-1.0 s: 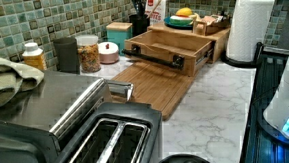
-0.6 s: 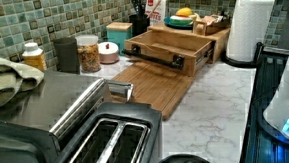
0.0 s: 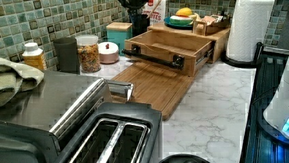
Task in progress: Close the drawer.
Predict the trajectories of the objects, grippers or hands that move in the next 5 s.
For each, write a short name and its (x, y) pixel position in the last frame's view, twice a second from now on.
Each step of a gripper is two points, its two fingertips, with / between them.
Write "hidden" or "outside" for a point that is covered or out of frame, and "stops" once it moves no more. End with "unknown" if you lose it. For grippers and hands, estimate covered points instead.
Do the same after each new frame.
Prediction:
wooden drawer with black handle: (168, 51) (168, 51) (168, 51) (168, 51) (169, 51) (171, 49) (178, 45) (184, 42) stops
black robot gripper: (136, 30)/(139, 30) (135, 51)/(138, 51) (140, 67)/(143, 67) (146, 71)/(149, 71) (147, 69)/(151, 69) (150, 66)/(154, 66) (160, 59)/(163, 59) (170, 52)/(173, 52) (172, 51)/(175, 51) stops

